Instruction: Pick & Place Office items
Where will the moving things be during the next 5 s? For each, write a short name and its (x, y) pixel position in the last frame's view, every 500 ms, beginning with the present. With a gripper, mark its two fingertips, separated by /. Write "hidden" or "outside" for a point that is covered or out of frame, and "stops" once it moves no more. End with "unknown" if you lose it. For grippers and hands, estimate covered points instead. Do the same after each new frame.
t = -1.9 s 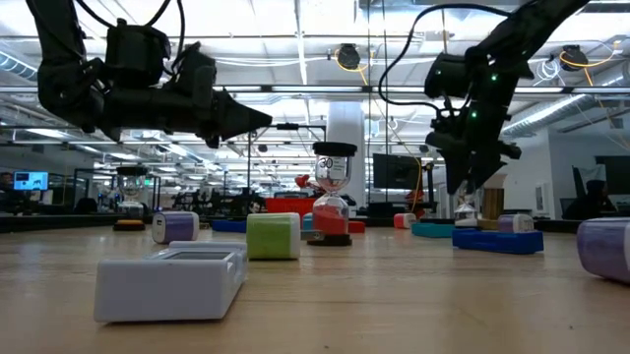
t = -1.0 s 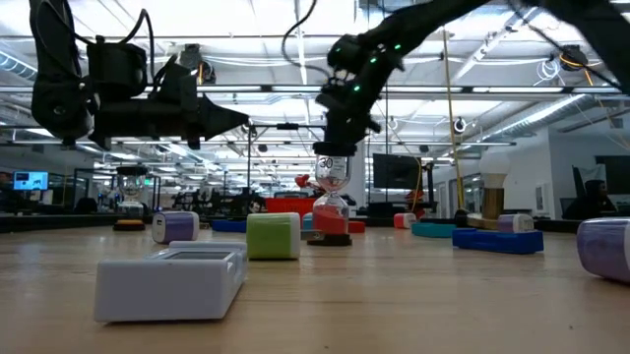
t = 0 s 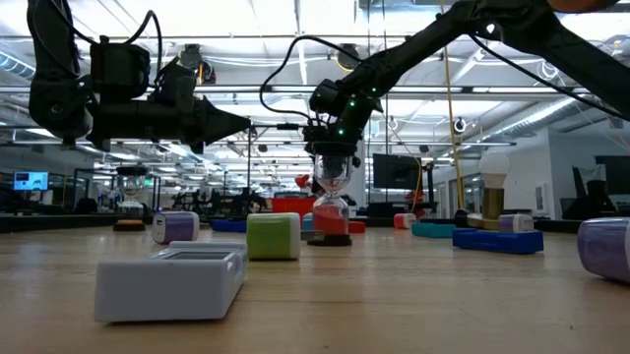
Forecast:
robot's left gripper: (252, 122)/(252, 122) (252, 122)/(252, 122) (252, 123)/(252, 122) (252, 123)/(252, 123) (252, 123)/(252, 123) (268, 122)/(268, 122) (306, 140)/(306, 140) (289, 162)/(291, 160) (227, 194)/(243, 181) (177, 209)/(204, 196) (155, 245)/(176, 242)
robot's right gripper: (316, 192)/(325, 192) (319, 193)/(328, 193) (322, 194)/(333, 193) (323, 166)/(335, 166) (341, 140)/(346, 141) (395, 130)/(396, 131) (420, 120)/(420, 120) stops

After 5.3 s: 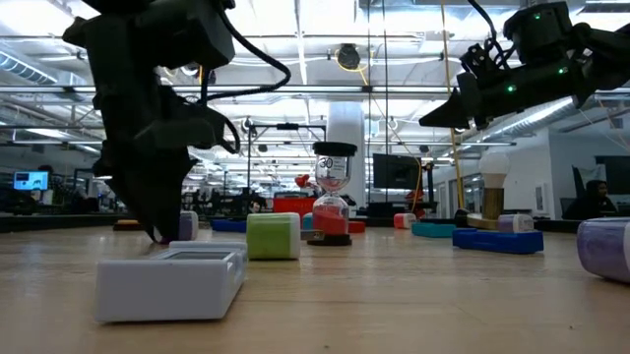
purple and white charger: (177, 227) (260, 182) (266, 179) (272, 177) (288, 177) (345, 189) (402, 201) (455, 213) (485, 222) (491, 223) (496, 223)
robot's left gripper: (164, 239)/(174, 240) (256, 195)/(265, 195) (255, 188)/(261, 187) (279, 176)/(286, 179) (277, 182)/(284, 186) (276, 176)/(287, 179) (270, 187)/(284, 191) (280, 191)/(286, 192) (293, 171)/(293, 171) (275, 164)/(276, 164) (280, 175)/(280, 175)
robot's right gripper: (420, 121)/(420, 121) (420, 121)/(420, 121) (402, 131)/(402, 131) (333, 137)/(342, 155) (272, 144)/(288, 173) (266, 164)/(274, 177) (388, 192)/(394, 196) (461, 229)/(465, 231) (482, 228)/(486, 230) (495, 219)/(503, 219) (495, 193)/(532, 190)

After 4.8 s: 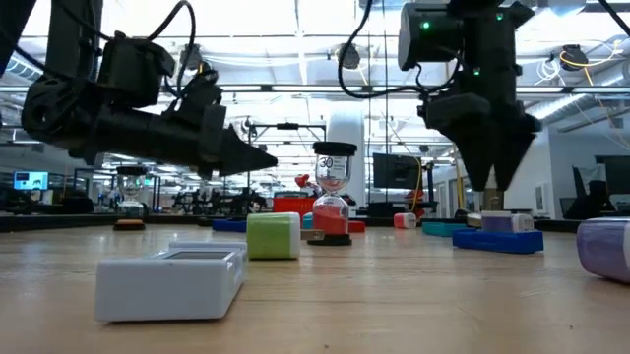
purple and white charger: (496, 223) (496, 223) (498, 223) (501, 213) (536, 131) hidden hidden hidden hidden hidden hidden
robot's left gripper: (278, 162)/(278, 161) (282, 173)/(282, 173) stops
robot's right gripper: (487, 188)/(511, 187) (475, 192)/(519, 188) (484, 221)/(523, 220) (498, 226)/(517, 225) (512, 122)/(525, 128) outside outside outside outside outside outside

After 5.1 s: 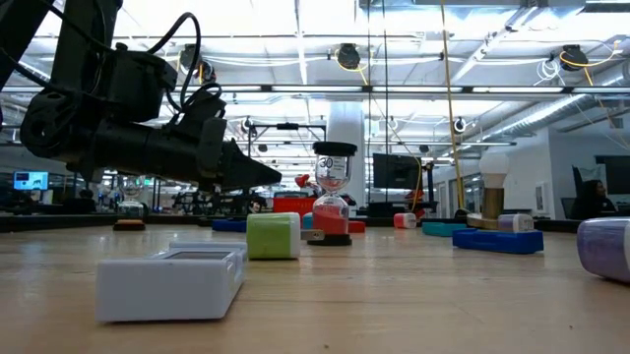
robot's left gripper: (281, 176)/(282, 176) (281, 177)/(281, 177) (281, 178)/(281, 177) (281, 179)/(281, 179) (281, 179)/(281, 178) (281, 174)/(281, 174) (282, 171)/(282, 170) (298, 153)/(299, 152) (273, 143)/(273, 143) (265, 167)/(272, 161) (247, 176)/(255, 171)
robot's right gripper: outside outside outside outside outside outside (581, 80)/(578, 81) (386, 87)/(386, 87) (384, 119)/(384, 119) (389, 130)/(389, 130) (389, 131)/(389, 131)

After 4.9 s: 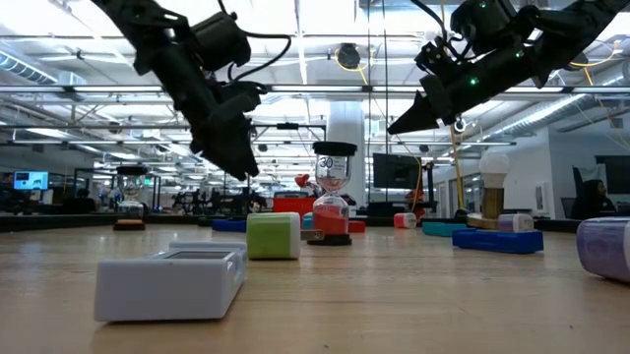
flat blue case: (230, 226) (230, 226) (230, 226) (222, 226) (182, 191) (41, 145) hidden hidden hidden hidden hidden
robot's left gripper: (248, 179)/(258, 174) (246, 195)/(244, 197) (243, 228)/(237, 233) (218, 233)/(219, 234) (184, 200)/(193, 193) (44, 154)/(60, 137) outside outside outside outside outside

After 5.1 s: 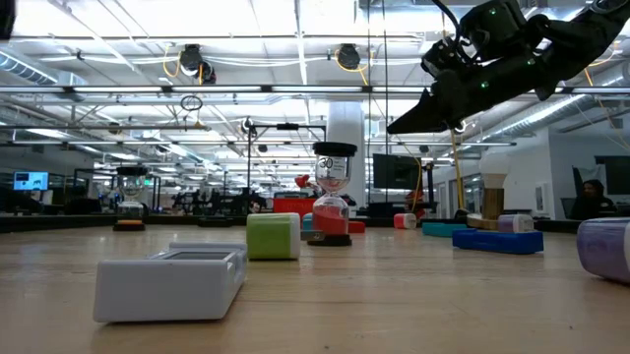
robot's left gripper: outside (160, 79)/(160, 79) (258, 94)/(258, 94) (272, 101)/(272, 101) (285, 135)/(285, 135) (285, 142)/(285, 141) (284, 147)/(284, 147) (282, 154)/(282, 154) stops
robot's right gripper: (388, 129)/(388, 129) (388, 129)/(388, 129) (383, 116)/(383, 116) (381, 110)/(381, 110) (424, 125)/(424, 125) (485, 167)/(489, 168) (517, 203)/(536, 203) (514, 224)/(538, 227) (525, 229)/(537, 231) (525, 199)/(533, 200) (507, 209)/(539, 212)

